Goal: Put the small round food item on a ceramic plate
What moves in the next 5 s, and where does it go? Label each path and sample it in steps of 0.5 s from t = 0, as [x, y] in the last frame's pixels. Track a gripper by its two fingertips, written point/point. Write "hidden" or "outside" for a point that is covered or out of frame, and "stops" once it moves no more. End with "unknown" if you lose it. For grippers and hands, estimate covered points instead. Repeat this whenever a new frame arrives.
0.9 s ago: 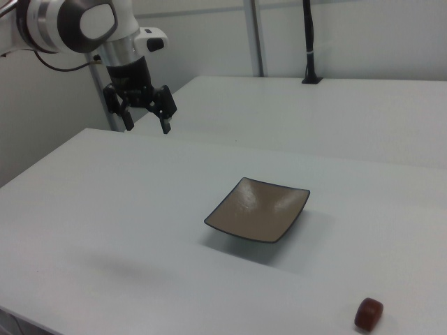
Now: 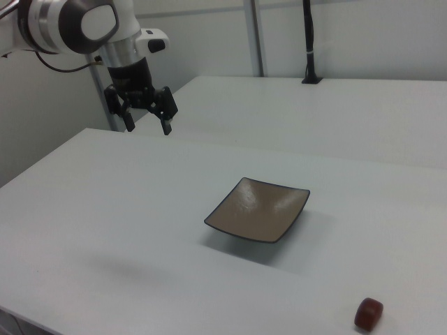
small reddish-brown food item: [369, 314] [369, 314] [369, 314] [369, 314] [369, 314] [369, 314] [369, 314] [369, 314] [369, 314] [364, 314] [353, 307]
gripper: [168, 133]/[134, 130] [169, 139]/[135, 136] [196, 143]/[160, 142] [261, 156]/[220, 156] [321, 194]/[279, 192] [348, 240]/[304, 234] [375, 275]/[330, 267] [389, 301]/[343, 294] [396, 324]/[353, 318] [384, 327]/[365, 324] [368, 321]/[353, 319]

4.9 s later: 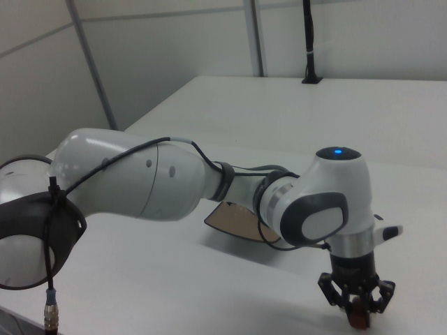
small reddish-brown food item: [358, 313] [319, 265] [280, 217] [244, 173] [252, 182] [259, 190] [260, 198] [259, 205] [259, 211] stops
gripper: [371, 325]/[356, 322] [346, 269]/[330, 268] [295, 213]/[279, 213] [250, 180]/[236, 179] [256, 179]/[243, 178] [269, 197]/[256, 196] [265, 212]/[253, 210] [272, 214]/[246, 209] [269, 186]/[237, 182] [205, 138]/[171, 134] [161, 133]/[129, 128]

